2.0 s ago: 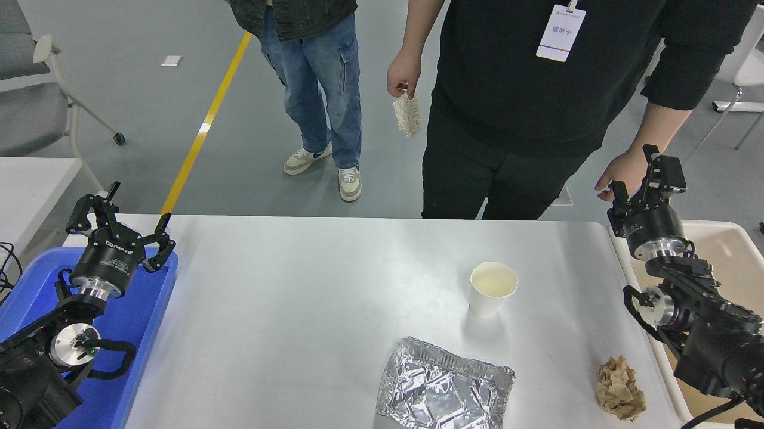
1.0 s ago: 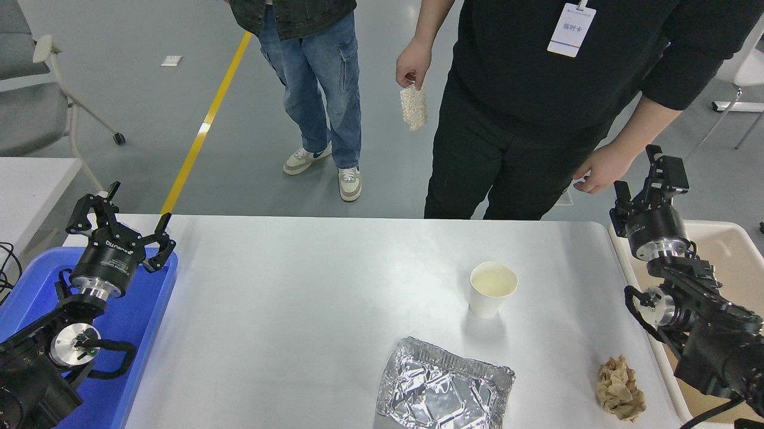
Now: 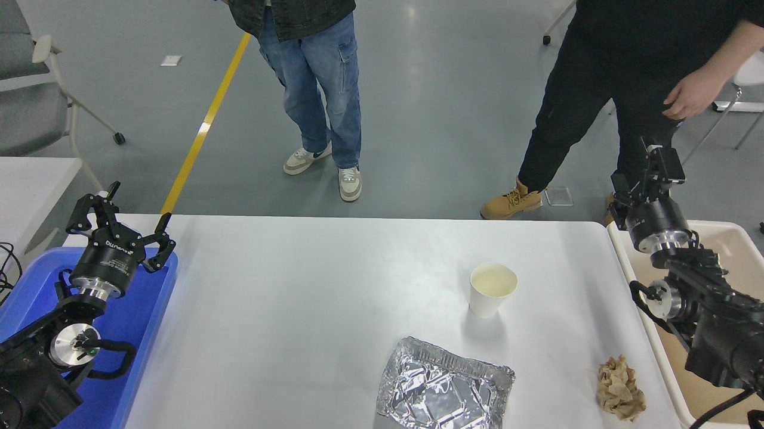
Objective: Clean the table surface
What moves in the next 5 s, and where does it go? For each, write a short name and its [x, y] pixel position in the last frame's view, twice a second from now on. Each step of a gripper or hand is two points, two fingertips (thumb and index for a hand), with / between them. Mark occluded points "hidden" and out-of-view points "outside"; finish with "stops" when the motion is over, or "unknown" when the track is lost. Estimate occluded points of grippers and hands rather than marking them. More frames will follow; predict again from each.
white paper cup: [491, 290] [491, 290] [491, 290] [491, 290] [491, 290] [491, 290] [491, 290] [491, 290] [491, 290] [493, 286] [494, 274]
robot's right gripper: [646, 137]/[619, 171] [657, 85]/[647, 122] [605, 83]/[626, 110] [535, 150]/[570, 151] [485, 227]/[517, 210] [477, 265]/[508, 246] [483, 280]/[514, 260] [494, 285]/[524, 266] [497, 287]/[518, 273] [502, 283]/[502, 283] [496, 279]/[496, 279]

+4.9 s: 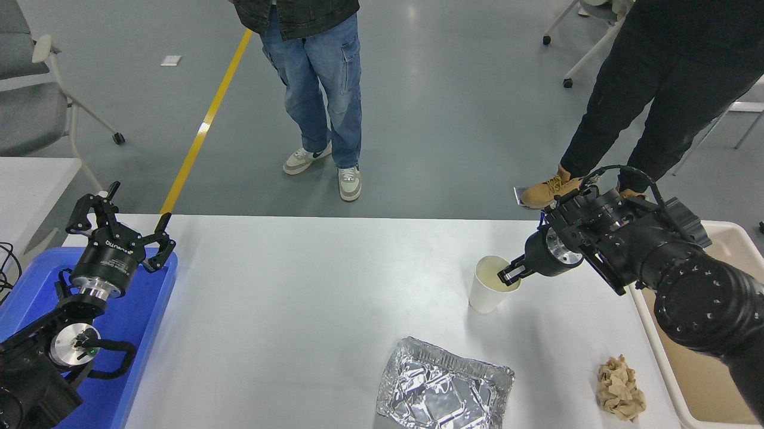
white paper cup: [493, 282] [498, 238] [536, 176] [591, 141] [676, 159] [748, 196] [757, 252] [751, 305] [727, 328] [718, 329] hidden
left hand: outside outside outside outside outside outside outside [629, 59]/[618, 58] [691, 65]/[679, 66] [752, 68]/[737, 72] outside
robot's right gripper: [499, 282]/[499, 282] [503, 245]/[503, 245] [537, 177]/[537, 177] [591, 142]/[591, 142] [680, 162]/[680, 162] outside outside outside [736, 339]/[736, 339] [727, 338]/[729, 339] [712, 311]/[759, 338]

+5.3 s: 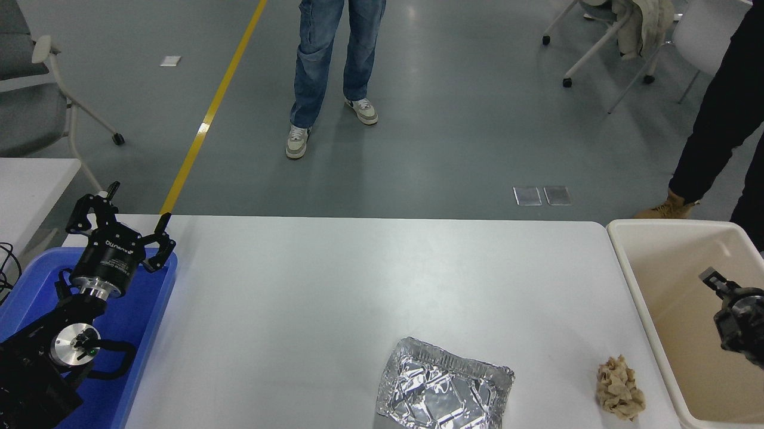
robot's right gripper: [714, 281]/[760, 315] [726, 204]/[749, 246] [721, 134]/[704, 180] [680, 83]/[642, 127] [673, 74]/[623, 112] [662, 109]/[613, 142] [665, 94]/[616, 130] [608, 87]/[596, 133] [564, 93]/[584, 129] [460, 122]/[498, 135] [432, 203]/[473, 192]

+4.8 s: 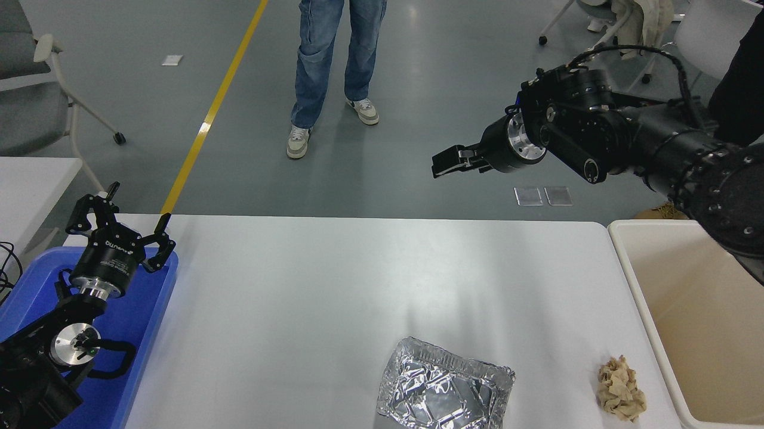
aluminum foil tray: [444, 389] [444, 389] [444, 389] [444, 389] [444, 389] [444, 389] [444, 389] [442, 375] [431, 350] [433, 292] [444, 226]
robot's right gripper: [431, 169]/[472, 165] [440, 247]/[478, 225] [465, 326]/[494, 292] [463, 366]/[491, 333] [441, 369]/[471, 341] [444, 382]/[471, 360] [450, 381]/[467, 367] [462, 374]/[462, 374] [455, 365]/[455, 365] [453, 304]/[453, 304] [463, 241]/[463, 241]

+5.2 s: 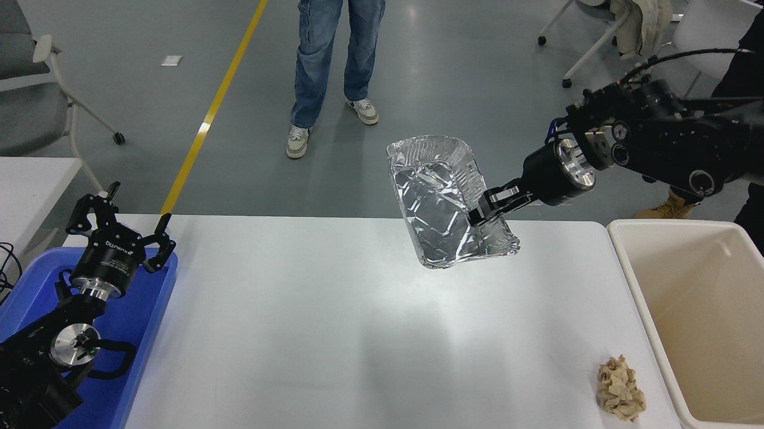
aluminum foil tray: [449, 203] [491, 154] [610, 128] [721, 143] [757, 184] [761, 219] [749, 272] [725, 306] [709, 315] [706, 317] [678, 359]
robot's right gripper: [467, 223]/[467, 223] [502, 180]/[502, 180] [622, 158]/[622, 158] [728, 172]/[728, 172] outside outside outside [732, 337]/[732, 337] [714, 347]/[714, 347] [706, 336]/[720, 356] [711, 321]/[739, 361]

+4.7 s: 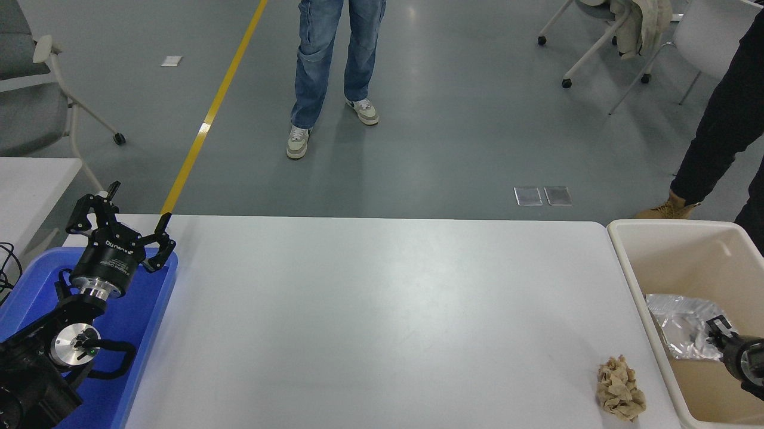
aluminum foil tray: [689, 328] [672, 376] stops
robot's right gripper: [710, 330]/[729, 357] [713, 309]/[740, 353] [755, 251]/outside outside outside outside/[714, 57] [704, 88]/[650, 123] [674, 140]/[627, 171] [675, 131]/[630, 165] [653, 111]/[642, 155] [631, 126]/[651, 160]

